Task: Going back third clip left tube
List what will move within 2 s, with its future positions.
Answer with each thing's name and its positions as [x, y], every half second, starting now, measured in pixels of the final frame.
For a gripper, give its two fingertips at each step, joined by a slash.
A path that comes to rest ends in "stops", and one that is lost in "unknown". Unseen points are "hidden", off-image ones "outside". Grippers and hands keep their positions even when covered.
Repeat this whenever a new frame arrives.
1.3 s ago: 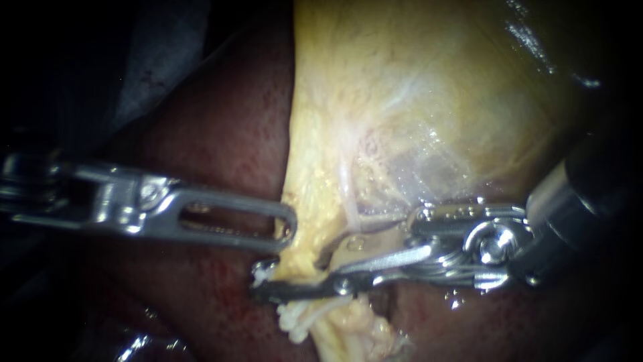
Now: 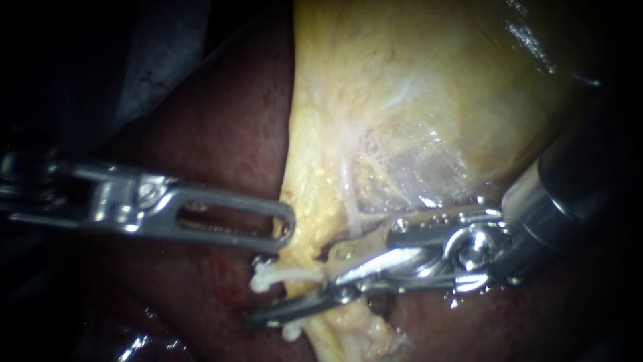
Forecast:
right gripper: [254, 262]/[244, 321] [297, 253]/[281, 312] [355, 231]/[346, 291] [431, 186]/[440, 247] [474, 157]/[486, 217]

